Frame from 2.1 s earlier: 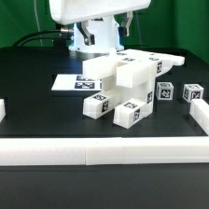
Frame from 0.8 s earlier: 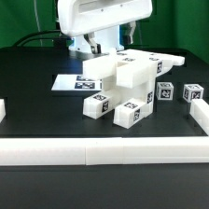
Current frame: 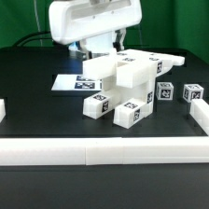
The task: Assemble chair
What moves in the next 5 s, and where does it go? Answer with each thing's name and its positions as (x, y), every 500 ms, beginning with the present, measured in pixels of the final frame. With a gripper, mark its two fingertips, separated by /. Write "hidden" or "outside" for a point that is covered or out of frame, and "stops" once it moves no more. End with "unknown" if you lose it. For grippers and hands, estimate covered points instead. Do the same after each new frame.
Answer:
white chair assembly: (129, 84) (132, 84) (135, 85) (140, 88) (150, 94) (156, 97) (168, 102) (170, 103) stops
gripper: (89, 60)/(114, 52) (86, 74)/(112, 66) (91, 74)/(118, 66) (99, 79)/(127, 71) (99, 85)/(130, 77) (97, 85)/(128, 77) (119, 92)/(152, 85) (119, 94)/(153, 88) (125, 81)/(158, 76) (127, 81)/(159, 76) (164, 76)/(197, 75)

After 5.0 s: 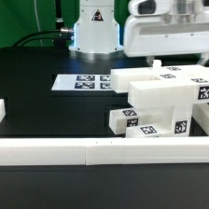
gripper: (164, 76)/(197, 75) (170, 77)/(203, 75) (182, 85)/outside (179, 87)/outside (179, 88)/outside (179, 88)/outside (179, 94)/outside (178, 94)/(207, 92) (185, 94)/(199, 94) (179, 84)/(193, 83) (182, 57)/(198, 55)

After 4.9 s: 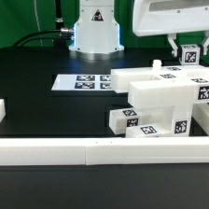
white cube nut with tags: (189, 55) (181, 48) (184, 48) (188, 56) (185, 59) (182, 63) (180, 67) (179, 68) stops
gripper: (182, 56)/(198, 55) (173, 45)/(191, 43) (174, 49)/(192, 46) (179, 59)/(197, 57) (175, 61)/(193, 59) (172, 65)/(191, 63) (170, 69)/(189, 67) (170, 69)/(188, 67) (168, 69)/(189, 69) (170, 69)/(189, 70) (164, 69)/(198, 72)

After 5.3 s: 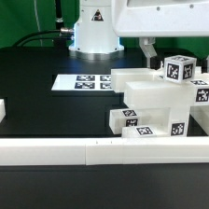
white cube nut with tags: (180, 69) (180, 69) (179, 69) (179, 70) (178, 70) (180, 70) (181, 71) (183, 71) stops
gripper: (159, 68)/(204, 71) (154, 71)/(203, 71) (158, 71)/(201, 67) (166, 71)/(191, 68) (170, 71)/(188, 69) (171, 70)/(192, 71) (171, 70)/(192, 72) (159, 69)/(207, 70) (159, 70)/(206, 69) (165, 70)/(203, 66) (175, 69)/(191, 68)

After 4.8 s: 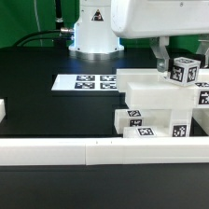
white chair assembly: (172, 104) (172, 104) (175, 105) (178, 105) (180, 105) (180, 105) (180, 105) (180, 105) (180, 105) (179, 105) (177, 105)
white cube nut with tags: (184, 71) (183, 72) (186, 72) (189, 73) (190, 73) (190, 73) (190, 73) (190, 73) (190, 73) (190, 73) (188, 73)
gripper: (171, 70)/(196, 67) (175, 70)/(192, 68) (176, 69)/(198, 69) (180, 69)/(201, 70) (168, 66)/outside (165, 66)/outside (164, 66)/outside (169, 67)/outside (172, 70)/(206, 64) (177, 69)/(197, 65) (180, 69)/(194, 66)

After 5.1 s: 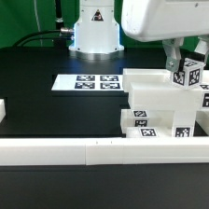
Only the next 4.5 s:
gripper: (179, 68)/(194, 66) (175, 67)/(196, 68) (176, 66)/(198, 69) (178, 66)/(198, 70) (166, 65)/(207, 70) (164, 66)/outside (165, 73)/(206, 70) (167, 74)/(203, 71) (177, 73)/(194, 72) (174, 72)/(196, 73)

